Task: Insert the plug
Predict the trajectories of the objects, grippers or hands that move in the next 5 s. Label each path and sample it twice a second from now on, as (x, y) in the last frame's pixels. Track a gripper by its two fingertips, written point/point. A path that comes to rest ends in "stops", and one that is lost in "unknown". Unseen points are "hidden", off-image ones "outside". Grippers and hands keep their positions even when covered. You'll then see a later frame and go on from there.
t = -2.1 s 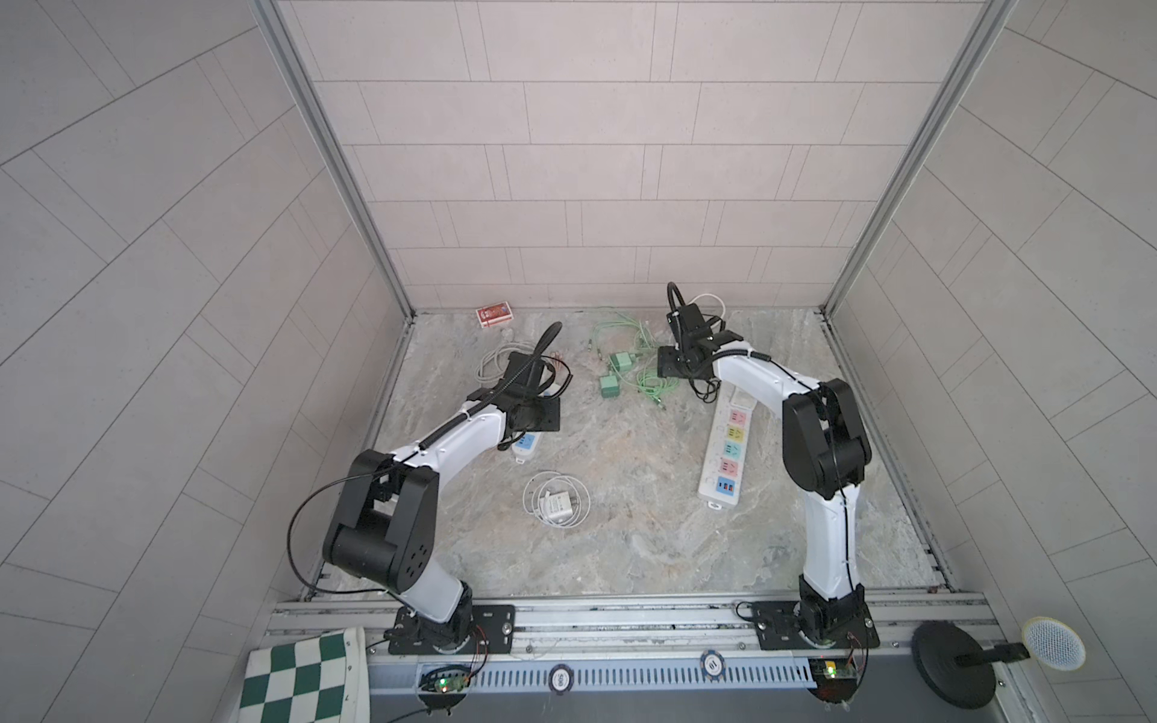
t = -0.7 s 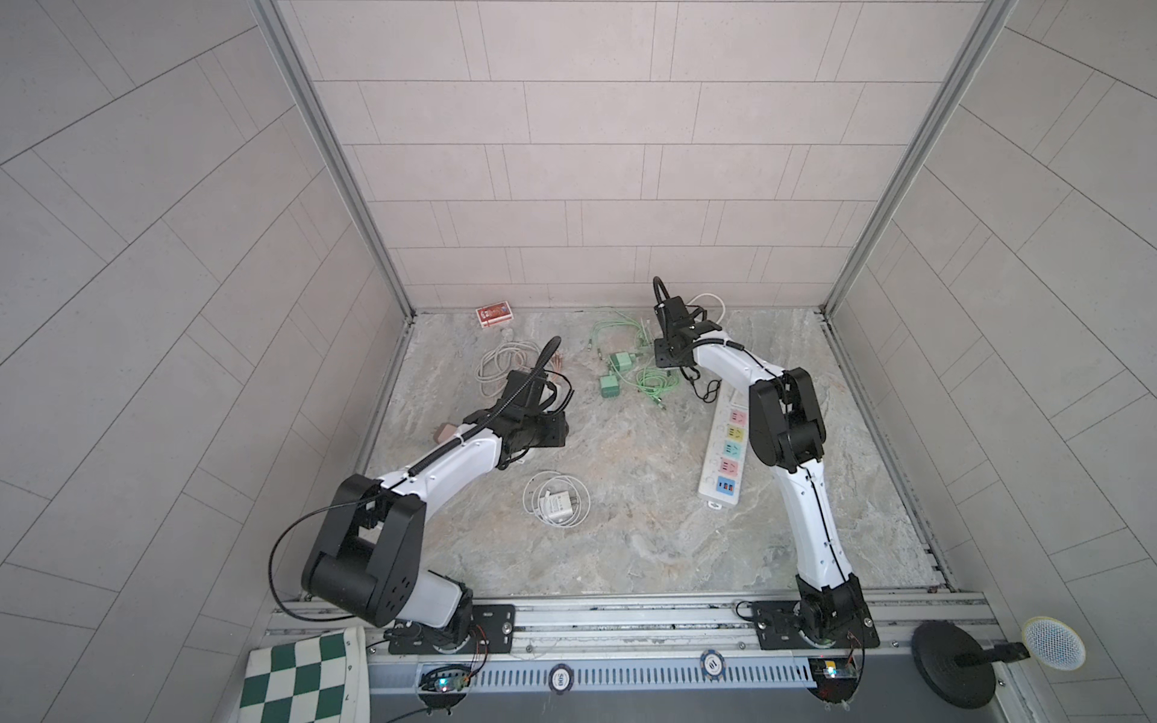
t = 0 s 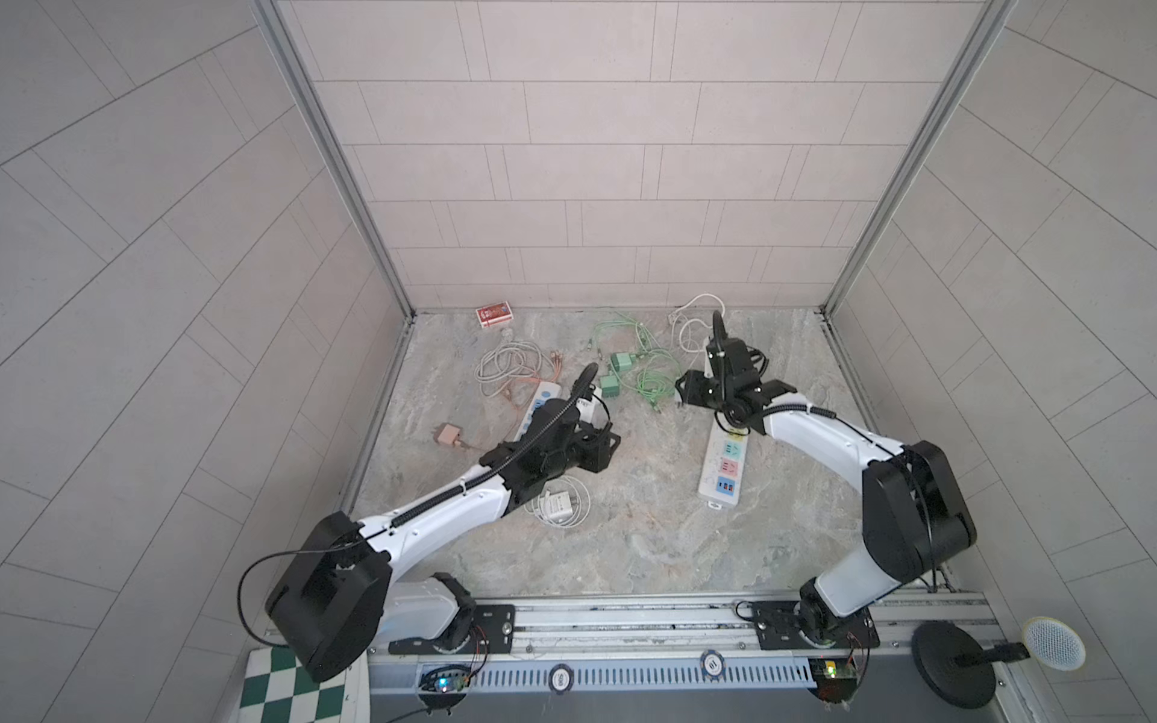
white charger plug: (682, 398) (658, 416) (654, 416) (654, 415) (654, 410) (655, 407) (657, 409) (648, 410) (633, 408) stops
left gripper: (604, 468)/(616, 443) (628, 473)/(644, 441) (642, 472)/(660, 436) (644, 462)/(659, 425) (653, 438)/(653, 413) (661, 418)/(646, 408) (662, 420)/(647, 408) (647, 422)/(635, 408) (631, 419)/(620, 403) stops
right gripper: (683, 403)/(676, 387) (662, 422)/(653, 406) (660, 421)/(649, 405) (659, 422)/(650, 406) (658, 419)/(649, 402) (662, 415)/(652, 396) (682, 416)/(670, 394) (698, 428)/(685, 409) (654, 436)/(658, 421) (638, 421)/(636, 408) (629, 430)/(638, 412)

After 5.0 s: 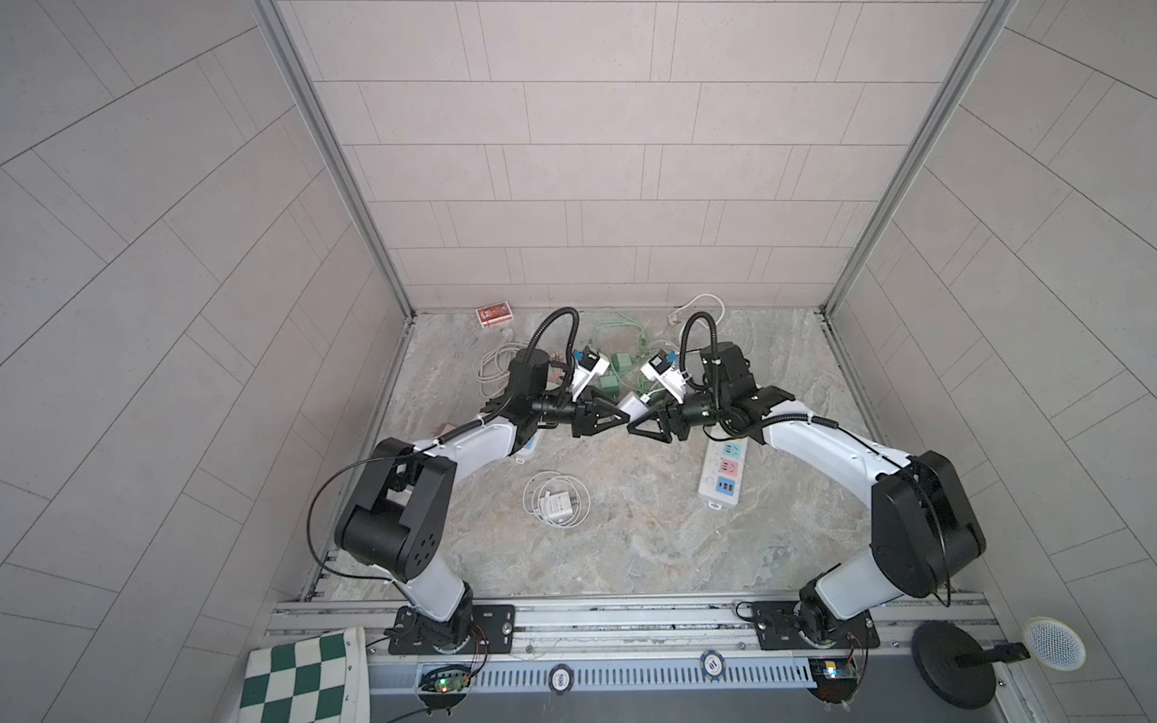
white power strip with coloured sockets: (729, 445) (729, 445) (729, 445) (729, 445) (729, 445) (729, 445) (729, 445) (721, 443) (688, 437) (673, 434) (673, 434)
white charger plug: (631, 407) (627, 418) (626, 421) (628, 419) (636, 418) (717, 411) (750, 413) (749, 433) (724, 442) (706, 430) (701, 413)
left gripper: (629, 419)/(618, 403) (625, 430)/(616, 413) (624, 432)/(615, 415) (623, 433)/(616, 415) (620, 437)/(629, 423) (606, 444)/(621, 427) (606, 452)/(625, 429) (609, 459)/(630, 437) (605, 459)/(625, 435) stops
right gripper: (629, 430)/(638, 412) (634, 425)/(636, 412) (627, 427)/(633, 414) (629, 426)/(633, 414) (638, 425)/(638, 412) (723, 419)/(715, 404) (751, 421)/(747, 403) (747, 436)/(742, 420) (724, 443)/(717, 427) (709, 433)/(700, 419) (705, 417)/(694, 404)

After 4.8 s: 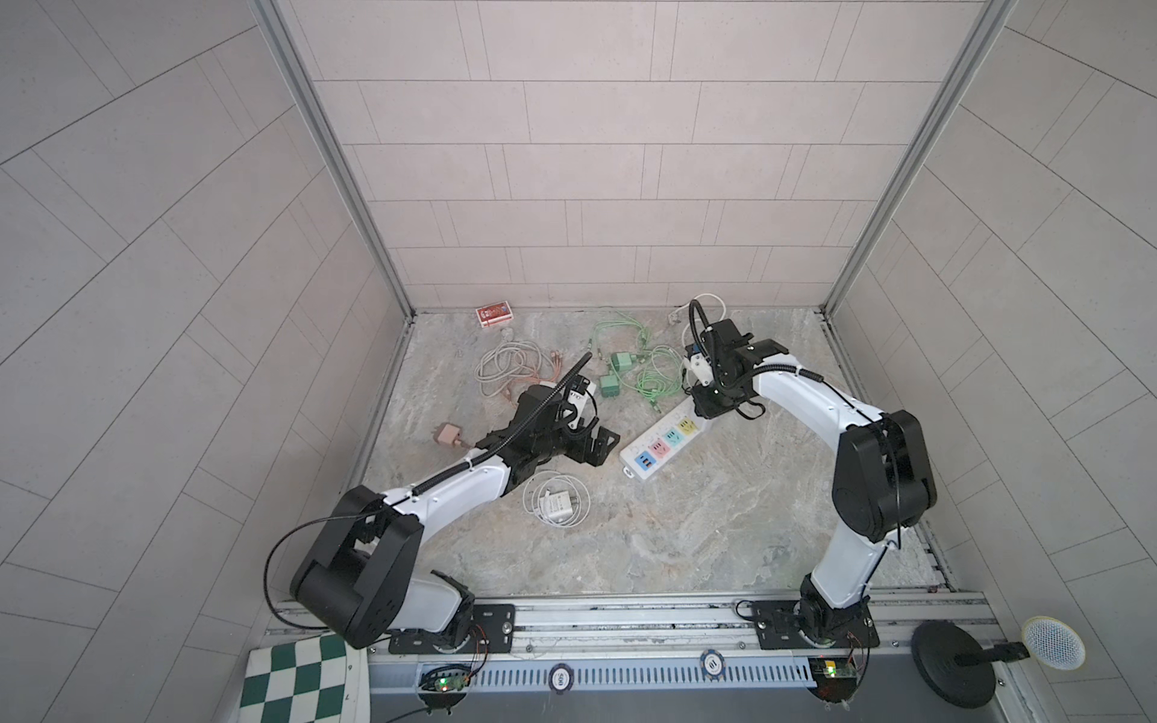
left gripper: (600, 463)/(620, 437) (601, 464)/(621, 439) (602, 465)/(622, 439) (602, 465)/(622, 439) (602, 465)/(622, 439) (602, 465)/(622, 439) (602, 465)/(622, 439) (602, 465)/(622, 439) (592, 445)/(604, 419) (583, 424)/(589, 397) (596, 409)/(601, 383)

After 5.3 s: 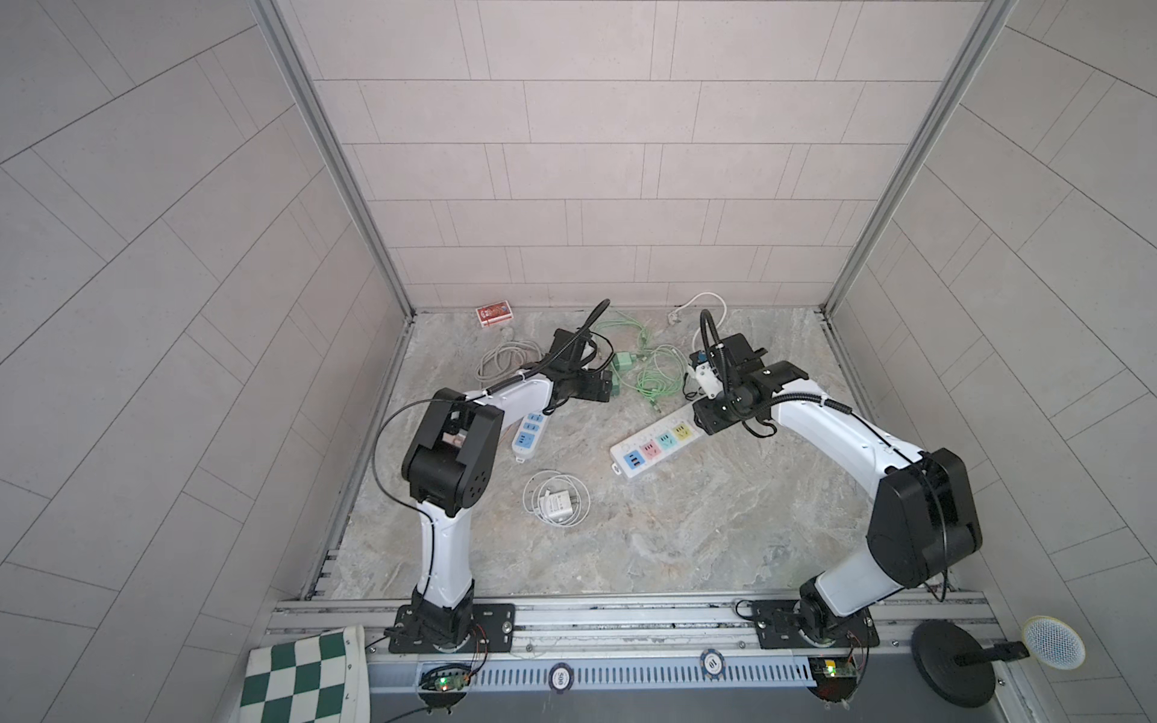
green charger plug: (609, 385) hidden hidden hidden hidden (615, 418) (615, 422) (617, 424) (634, 419) (658, 413) (675, 424)
left gripper: (606, 399)/(611, 374) (610, 396)/(616, 374) (610, 394)/(615, 375) (593, 408)/(600, 390) (596, 423)/(597, 406) (620, 430)/(607, 414) (624, 434)/(608, 418) (626, 439)/(609, 420) (627, 440)/(609, 423) (624, 441)/(612, 425) (614, 451)/(627, 429)
right gripper: (707, 434)/(694, 416) (686, 444)/(675, 425) (670, 452)/(659, 433) (659, 457)/(648, 439) (648, 450)/(636, 434) (636, 436)/(624, 421) (627, 432)/(616, 420) (623, 432)/(614, 421) (638, 424)/(629, 413) (663, 416)/(653, 404) (678, 428)/(668, 415)

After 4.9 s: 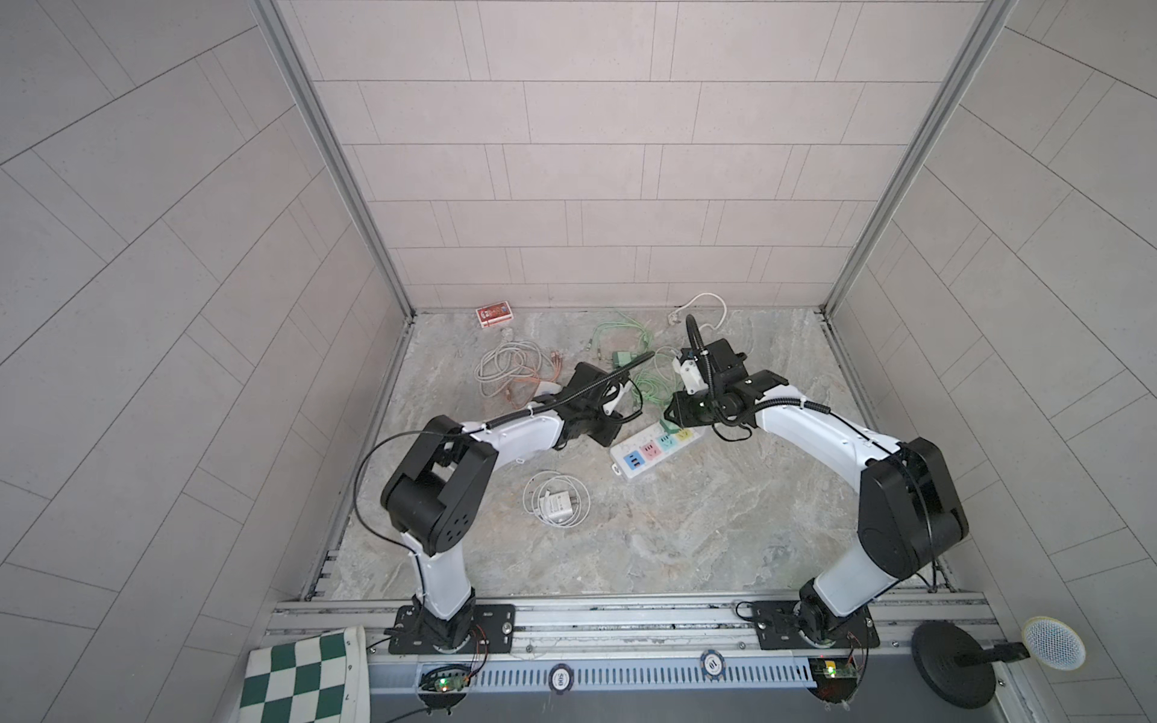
white power strip with coloured sockets: (667, 437) (680, 446) (693, 455) stops
green charger plug: (671, 423) (690, 426) (710, 430) (712, 437) (710, 446) (709, 454) hidden hidden hidden hidden hidden
left gripper: (609, 446)/(622, 425) (632, 467)/(647, 447) (655, 488)/(673, 469) (639, 482)/(654, 462) (612, 469)/(624, 447) (591, 459)/(600, 435) stops
right gripper: (674, 427)/(663, 414) (694, 432)/(684, 418) (714, 438)/(705, 422) (715, 448)/(708, 430) (711, 458)/(706, 438) (708, 466)/(704, 445) (704, 466)/(700, 445) (699, 466)/(696, 446) stops

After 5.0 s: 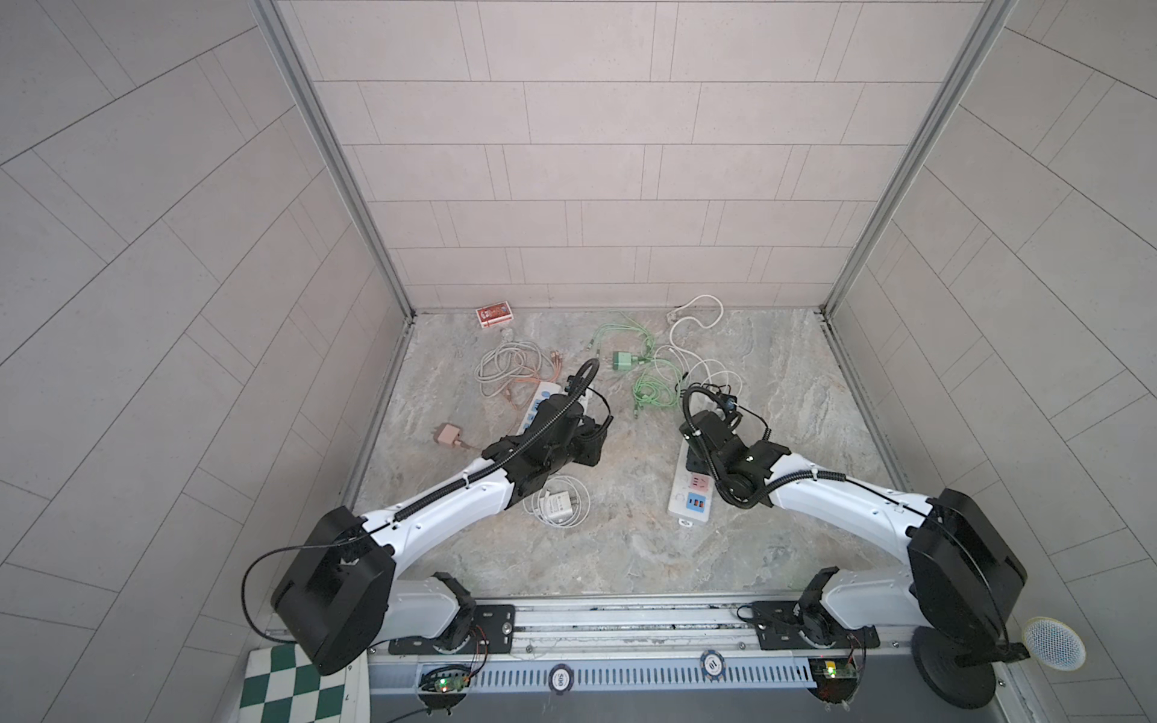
left gripper: (595, 465)/(607, 432) (597, 465)/(609, 430) (597, 465)/(609, 430) (597, 464)/(609, 430) (597, 463)/(609, 429) (597, 463)/(609, 428) (604, 422)/(612, 397) (616, 384)/(626, 364) (609, 356)/(620, 345) (611, 372)/(623, 360) (618, 387)/(629, 371)
right gripper: (691, 468)/(689, 448) (687, 466)/(685, 446) (680, 465)/(676, 445) (677, 466)/(673, 446) (675, 468)/(670, 448) (673, 470)/(667, 450) (691, 464)/(688, 444) (697, 461)/(695, 441) (703, 477)/(703, 455) (712, 487)/(712, 464) (720, 484)/(718, 461)

